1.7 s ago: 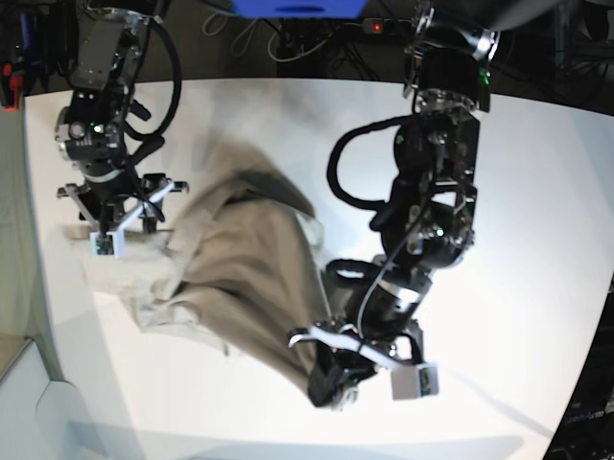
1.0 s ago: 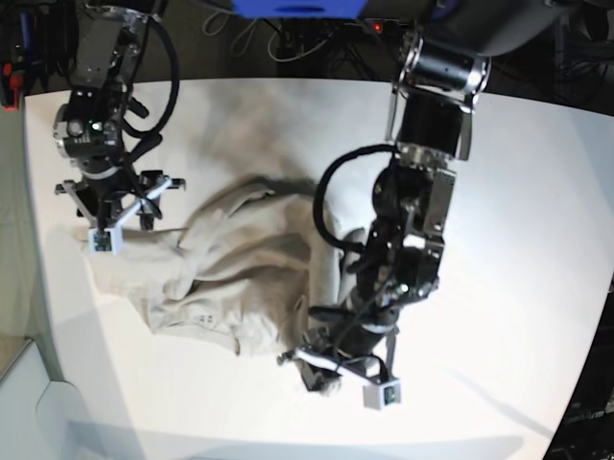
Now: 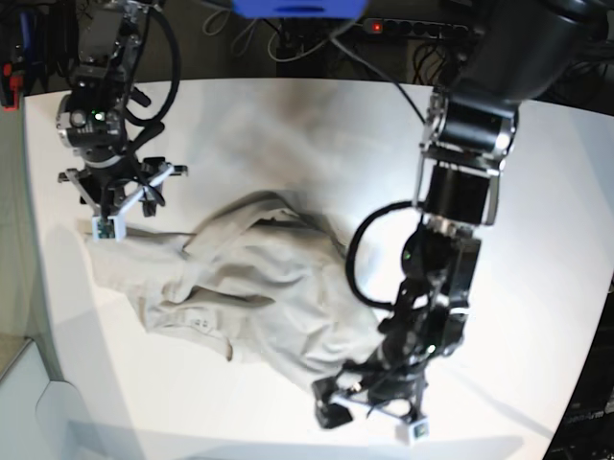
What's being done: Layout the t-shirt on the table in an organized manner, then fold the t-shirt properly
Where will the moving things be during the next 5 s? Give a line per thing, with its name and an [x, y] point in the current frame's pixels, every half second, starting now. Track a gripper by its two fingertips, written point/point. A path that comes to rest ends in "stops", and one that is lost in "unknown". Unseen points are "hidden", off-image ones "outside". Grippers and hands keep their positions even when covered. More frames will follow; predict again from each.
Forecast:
beige t-shirt: [249, 291] [249, 292] [249, 293] [249, 293] [249, 296] [246, 306] [239, 317] stops
robot's left gripper: [366, 409]/[320, 425] [441, 306]/[422, 316] [501, 219]/[484, 230] [509, 196]/[491, 206] [508, 190]/[490, 201] [508, 191]/[491, 202] [506, 178]/[489, 189] stops
robot's right gripper: [155, 212]/[128, 212] [207, 210]/[179, 219] [275, 237]/[245, 259] [314, 230]/[286, 250] [309, 240]/[296, 249] [301, 313]/[298, 315] [256, 388]/[252, 390] [255, 376]/[251, 379] [210, 382]/[187, 390] [238, 352]/[213, 362] [276, 302]/[253, 309]

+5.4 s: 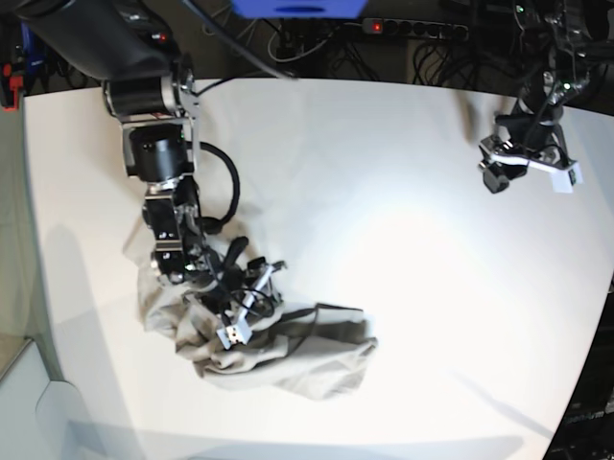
beige t-shirt: [245, 321] [245, 317] [241, 300] [235, 274] [237, 264] [242, 254] [254, 260] [254, 242] [264, 234] stops
robot's left gripper: [508, 181]/[490, 191] [507, 180]/[490, 191] [508, 188]/[491, 199] [508, 207]/[491, 218] [478, 199]/[460, 208] [388, 224]/[367, 228] [355, 205]/[336, 212] [403, 162]/[381, 162] [457, 116]/[435, 110] [456, 150]/[434, 146] [384, 220]/[366, 222]
robot's right gripper: [275, 300]/[254, 306] [259, 305]/[255, 306] [262, 287]/[258, 290] [193, 307]/[189, 311] [276, 276]/[272, 281] [310, 314]/[306, 319] [316, 344]/[312, 349] [351, 286]/[347, 291] [379, 181]/[372, 200] [286, 268]/[274, 284] [193, 278]/[189, 281]

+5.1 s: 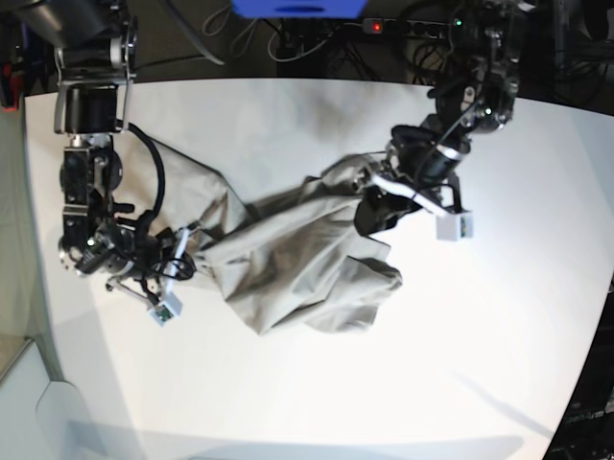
beige t-shirt: [264, 236] [264, 236] [264, 236] [246, 239] [232, 242] [230, 243] [232, 244] [243, 236] [261, 220] stops
robot's left gripper: [374, 229]/[362, 231] [375, 228]/[375, 229] [391, 201]/[390, 201] [392, 193]/[392, 193] [387, 182]/[387, 182] [312, 235]/[312, 235] [337, 198]/[337, 198] [408, 186]/[407, 187] [480, 153]/[480, 153] [448, 161]/[448, 161] [405, 243]/[404, 243]
robot's right gripper: [194, 272]/[190, 274] [200, 307]/[195, 309] [204, 282]/[200, 283] [176, 293]/[171, 293] [155, 294]/[151, 294] [159, 291]/[155, 292] [157, 292]/[152, 292] [135, 288]/[131, 288] [107, 280]/[103, 280] [107, 281]/[103, 281] [112, 282]/[107, 282]

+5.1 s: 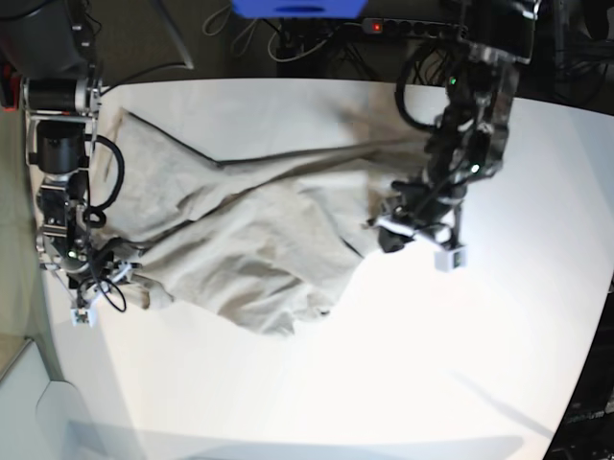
beige t-shirt: [264, 218] [278, 213] [276, 215] [276, 215] [276, 215] [276, 215] [276, 215] [274, 214] [260, 213] [253, 212] [250, 211]
robot's left gripper: [383, 248]/[383, 249] [424, 222]/[424, 222] [489, 199]/[489, 199] [491, 211]/[491, 211] [480, 240]/[461, 251] [399, 259]/[375, 267] [406, 257]/[383, 266] [375, 256]/[371, 257] [334, 288]/[331, 288] [238, 238]/[235, 237] [272, 237]/[230, 213]
robot's right gripper: [112, 283]/[108, 283] [115, 284]/[111, 283] [115, 283]/[111, 283] [99, 317]/[94, 317] [159, 247]/[143, 250] [156, 208]/[140, 210] [153, 196]/[138, 199] stops

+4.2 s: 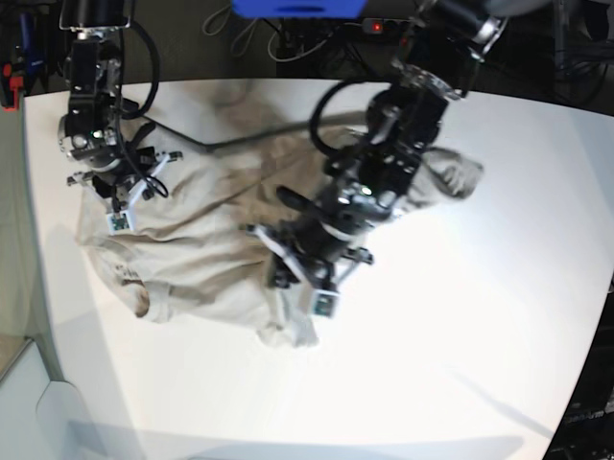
beige t-shirt: [254, 213] [252, 212] [249, 211] [249, 211] [249, 211] [256, 211] [274, 217] [300, 226] [307, 228] stops
robot's left gripper: [279, 284]/[276, 283] [243, 225]/[237, 221] [332, 273]/[278, 258] [349, 253]/[300, 251] [347, 249]/[316, 248] [387, 249]/[385, 250] [492, 296]/[490, 297] [569, 304]/[567, 305] [584, 304]/[574, 310] [546, 290]/[531, 297] [479, 194]/[472, 197]
robot's right gripper: [154, 193]/[139, 196] [154, 193]/[138, 196] [154, 193]/[139, 196] [155, 193]/[140, 196] [155, 193]/[139, 196] [154, 193]/[139, 196] [156, 195]/[141, 198] [157, 197]/[142, 199] [157, 197]/[142, 199] [157, 195]/[142, 198] [152, 204]/[136, 208]

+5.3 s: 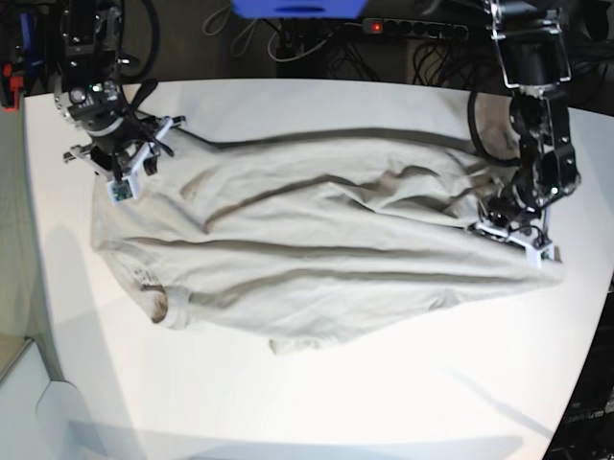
beige t-shirt: [307, 230] [308, 234] [305, 236] [302, 236] [307, 239] [314, 240] [316, 240] [317, 240] [317, 240] [316, 228] [315, 218]
robot's left gripper: [489, 218]/[482, 221] [517, 234]/[510, 237] [512, 237]/[505, 240] [474, 200]/[467, 202] [513, 210]/[507, 212] [515, 230]/[507, 229] [501, 177]/[493, 176] [495, 175]/[487, 174] [519, 171]/[512, 171] [546, 159]/[538, 157] [551, 192]/[544, 189]
robot's right gripper: [156, 174]/[140, 178] [166, 174]/[151, 179] [136, 189]/[121, 193] [134, 189]/[120, 193] [119, 189]/[104, 194] [111, 192]/[97, 197] [116, 198]/[102, 203] [168, 217]/[152, 222] [212, 181]/[197, 188] [200, 146]/[186, 154] [200, 165]/[184, 176]

